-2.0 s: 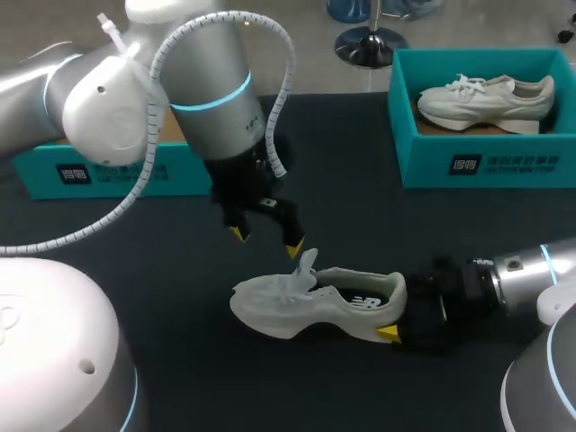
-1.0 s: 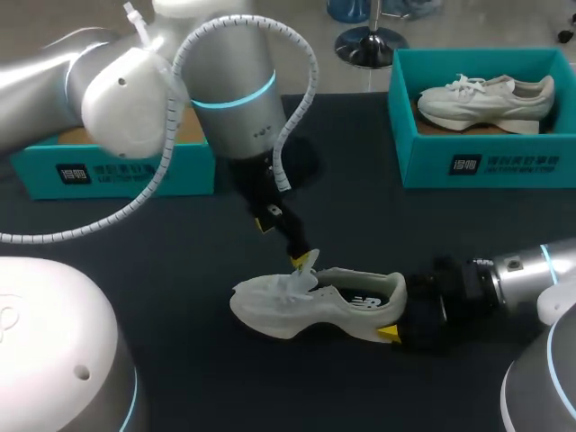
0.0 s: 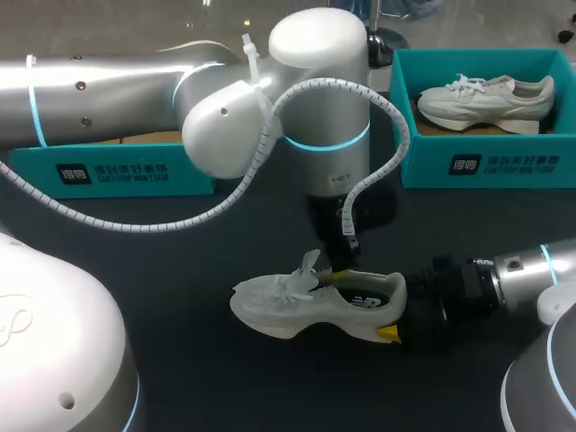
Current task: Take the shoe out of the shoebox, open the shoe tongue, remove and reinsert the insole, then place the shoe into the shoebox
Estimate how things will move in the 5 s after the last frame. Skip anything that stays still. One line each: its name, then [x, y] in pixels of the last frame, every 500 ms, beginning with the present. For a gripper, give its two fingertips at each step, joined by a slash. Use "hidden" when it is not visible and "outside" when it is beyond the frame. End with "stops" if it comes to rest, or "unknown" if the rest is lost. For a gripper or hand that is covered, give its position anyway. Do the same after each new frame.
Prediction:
blue and black insole: [321, 303] [321, 303] [321, 303] [321, 303] [321, 303] [321, 303] [323, 302] [324, 300] [326, 299] [329, 298] [332, 296]
left gripper: [337, 281]/[330, 255] [346, 289]/[342, 264] [349, 305]/[347, 280] [351, 319]/[349, 294] [353, 321]/[352, 297] [353, 321]/[351, 297] [351, 318]/[350, 296] [350, 315]/[349, 294] [351, 312]/[350, 293] [353, 310]/[352, 292] [356, 307]/[354, 292]

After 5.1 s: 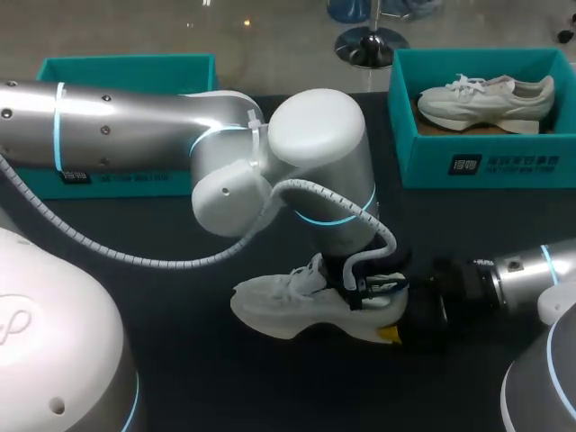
blue and black insole: [332, 296] [336, 296] [337, 294] [337, 294] hidden hidden hidden hidden hidden hidden [367, 275]
left gripper: [356, 307]/[355, 292] [363, 310]/[361, 294] [362, 311]/[360, 293] [361, 312]/[360, 293] [366, 315]/[365, 295] [371, 316]/[369, 295] [366, 316]/[365, 295] [371, 314]/[370, 294] [383, 310]/[382, 298] [392, 295]/[390, 287] [400, 279]/[398, 271]

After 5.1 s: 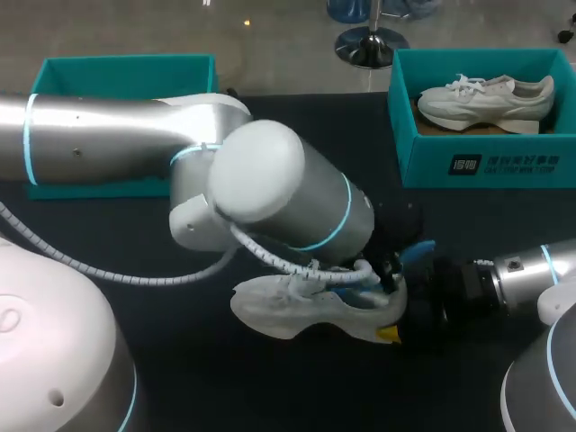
blue and black insole: [367, 275] [394, 191] [349, 92] [337, 86] [330, 77] [318, 62] [306, 46] [300, 42] stops
left gripper: [401, 275]/[400, 268] [415, 156]/[414, 149] [362, 49]/[361, 41] [346, 42]/[346, 36] [337, 32]/[337, 26] [319, 16]/[320, 12] [301, 1]/[302, 0] outside outside outside outside
right gripper: [377, 330]/[380, 290] [377, 330]/[380, 290] [377, 330]/[380, 290] [377, 330]/[380, 290] [377, 330]/[380, 290] [377, 330]/[380, 290] [377, 330]/[380, 290] [377, 330]/[380, 290] [388, 325]/[390, 282] [399, 319]/[401, 275] [411, 314]/[413, 269]

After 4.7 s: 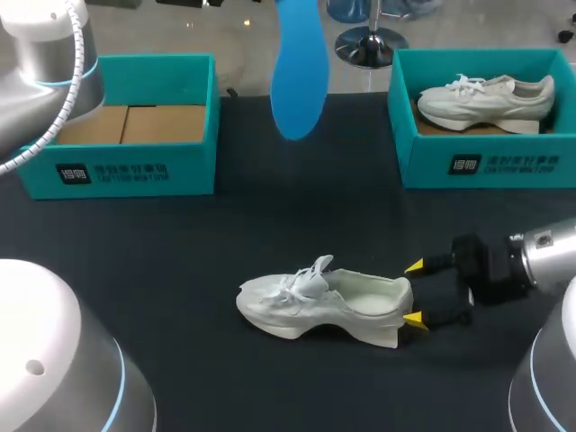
right gripper: [403, 317]/[405, 272] [415, 313]/[418, 267] [428, 309]/[430, 262] [438, 305]/[441, 256] [438, 300]/[440, 252] [437, 299]/[438, 251] [434, 298]/[436, 250] [403, 283]/[410, 237] [367, 278]/[378, 233] [356, 289]/[366, 246] [359, 302]/[365, 261]

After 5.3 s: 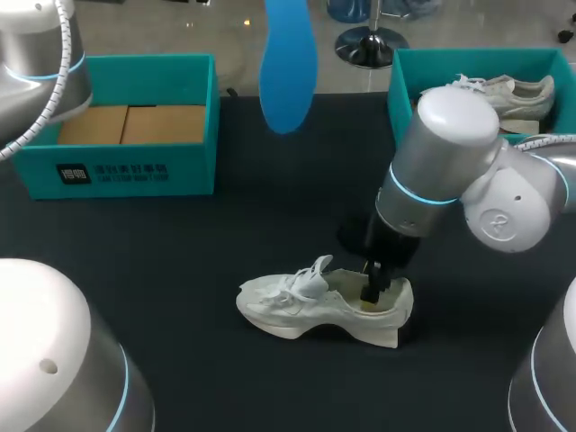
white sneaker: [327, 306] [327, 303] [334, 285] [349, 266] [347, 265] [354, 264] [359, 256] [359, 246] [364, 245] [349, 248] [341, 266]
right gripper: [362, 308]/[364, 269] [367, 290]/[369, 283] [374, 269]/[376, 262] [387, 245]/[389, 238] [385, 244]/[387, 237] [393, 256]/[397, 249] [397, 260]/[402, 256] [397, 260]/[404, 257] [402, 266]/[410, 264] [383, 274]/[391, 273] [373, 293]/[381, 291]

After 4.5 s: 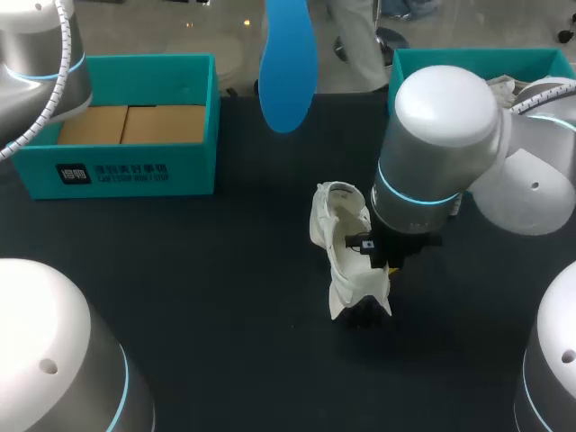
white sneaker: [349, 248] [341, 266] [334, 281] [333, 286] [332, 292] stops
right gripper: [383, 274]/[391, 273] [373, 293]/[381, 291] [362, 308]/[374, 307] [347, 308]/[376, 309] [331, 308]/[379, 312] [334, 293]/[386, 302] [337, 278]/[393, 292] [325, 243]/[374, 272] [324, 219]/[361, 257] stops

